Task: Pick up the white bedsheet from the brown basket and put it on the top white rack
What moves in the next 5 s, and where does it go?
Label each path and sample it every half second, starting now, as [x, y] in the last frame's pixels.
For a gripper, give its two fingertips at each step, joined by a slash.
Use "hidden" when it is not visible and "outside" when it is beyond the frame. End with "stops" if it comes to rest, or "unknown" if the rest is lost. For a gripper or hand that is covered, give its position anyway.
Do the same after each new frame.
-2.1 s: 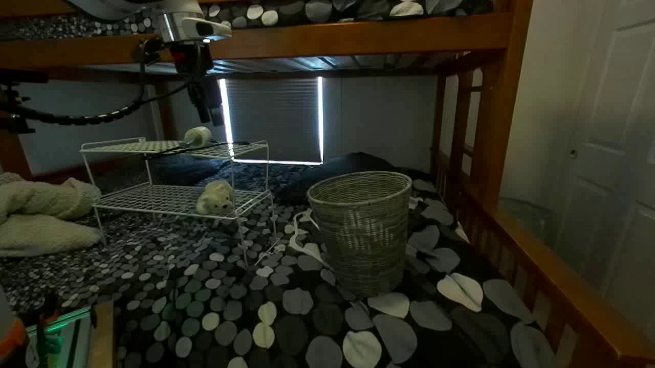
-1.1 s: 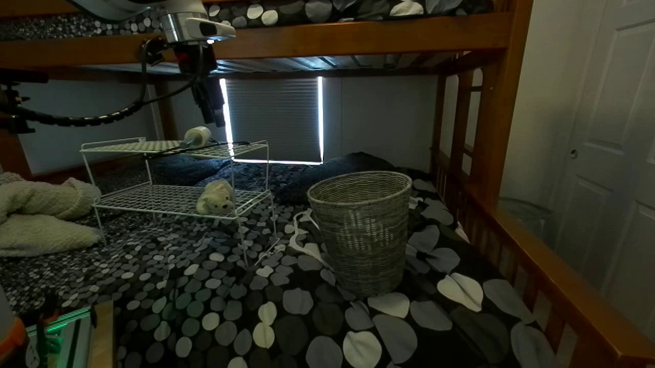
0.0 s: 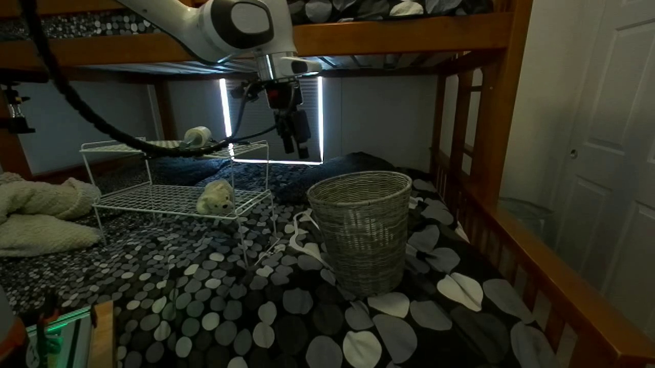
white bedsheet: hidden hidden hidden hidden hidden hidden hidden hidden hidden [365, 227] [364, 199]
gripper: [305, 158]/[291, 153] [339, 163]/[322, 160] [344, 164]/[326, 161] [355, 181]/[337, 176] [362, 198]/[343, 193] [363, 217]/[343, 211] [367, 232]/[346, 226] [364, 240]/[353, 236] [361, 235]/[359, 234] [364, 206]/[362, 205] [358, 157]/[356, 157]

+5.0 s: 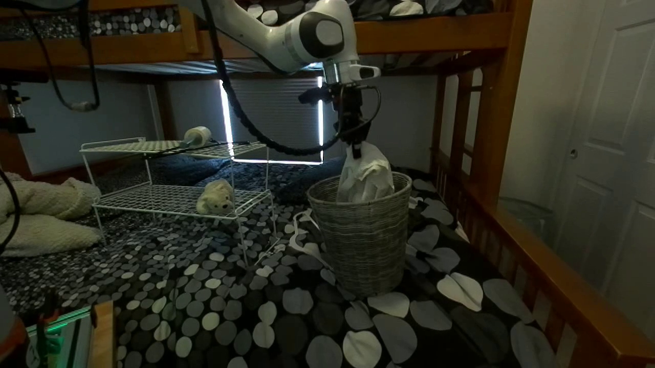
white bedsheet: [364, 199] [357, 163] [351, 158] [344, 129] [297, 84] [258, 63] [248, 64] [211, 77] [194, 94] [194, 110] [202, 117]
gripper: [358, 157]/[356, 157] [345, 105]/[343, 105] [343, 102]/[341, 102] [339, 80]/[337, 80] [292, 15]/[290, 16] outside outside [206, 12]/[204, 12] [192, 43]/[189, 43] [207, 83]/[204, 83] [233, 102]/[231, 102]

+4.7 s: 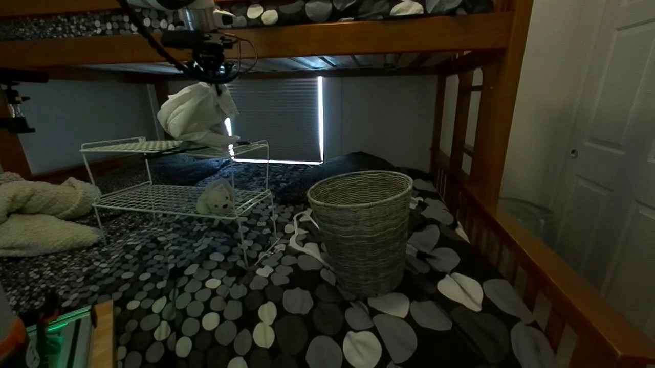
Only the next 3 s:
white bedsheet: [198, 116] [205, 118] [215, 120] stops
gripper: [221, 94]/[218, 94] [237, 107]/[234, 107] [241, 78]/[221, 80] [204, 40]/[170, 40] [173, 29]/[135, 25] [168, 67]/[136, 64] [203, 145]/[173, 147]

